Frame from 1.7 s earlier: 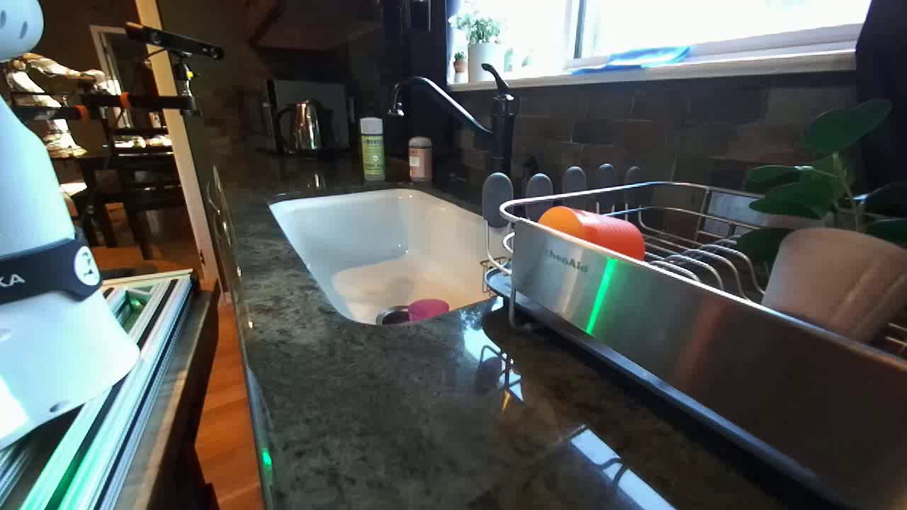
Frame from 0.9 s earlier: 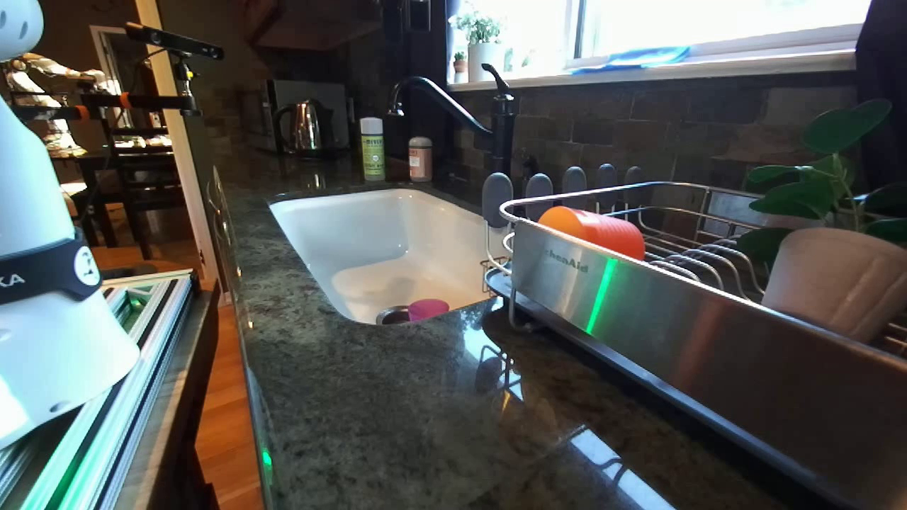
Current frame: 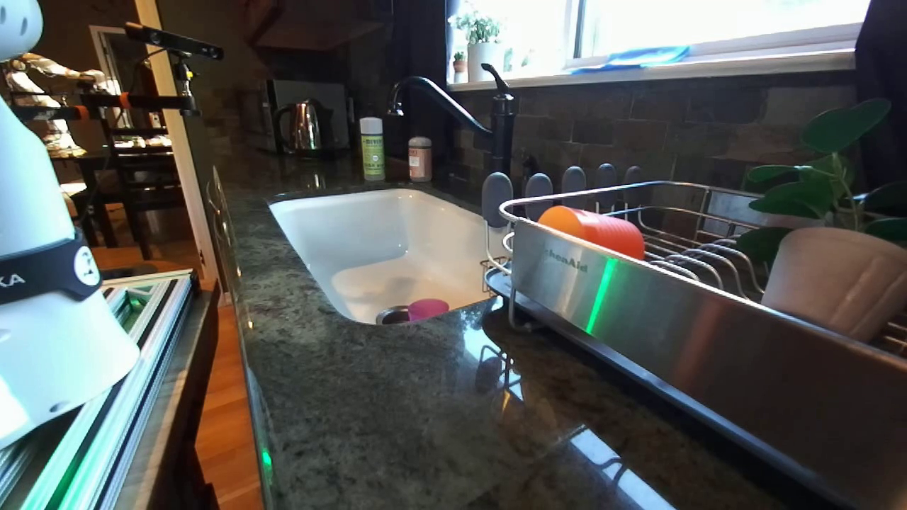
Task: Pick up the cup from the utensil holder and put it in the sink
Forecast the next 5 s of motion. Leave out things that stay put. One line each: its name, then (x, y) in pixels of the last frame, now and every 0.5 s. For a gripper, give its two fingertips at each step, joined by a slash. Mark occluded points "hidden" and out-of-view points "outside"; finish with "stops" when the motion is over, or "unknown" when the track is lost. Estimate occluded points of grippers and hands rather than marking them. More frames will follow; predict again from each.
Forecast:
gripper: outside/(386, 16) outside outside (461, 24)/(307, 1) (546, 7)/outside (698, 11)/(563, 47) (666, 71)/(565, 122) (657, 84)/(567, 136) (629, 153)/(543, 193) (624, 187)/(535, 222) (622, 203)/(562, 227)

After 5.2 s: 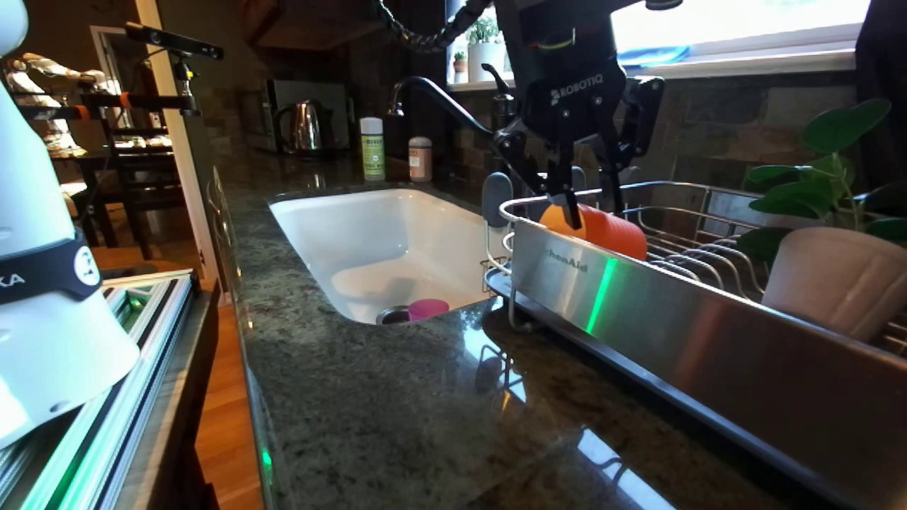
orange plastic cup: (595, 237) (606, 190) (613, 116) (516, 160) (418, 204) (416, 228) (415, 253) (422, 279) (435, 308) (430, 330) (424, 337)
gripper: (612, 211)/(574, 226) (645, 169)/(641, 171) (638, 66)/(635, 69) (500, 115)/(498, 116) (442, 197)/(439, 198) (425, 209)/(423, 209) (422, 235)/(420, 235) (452, 267)/(450, 267) (457, 293)/(455, 294) (459, 311)/(445, 314) (475, 279)/(437, 288)

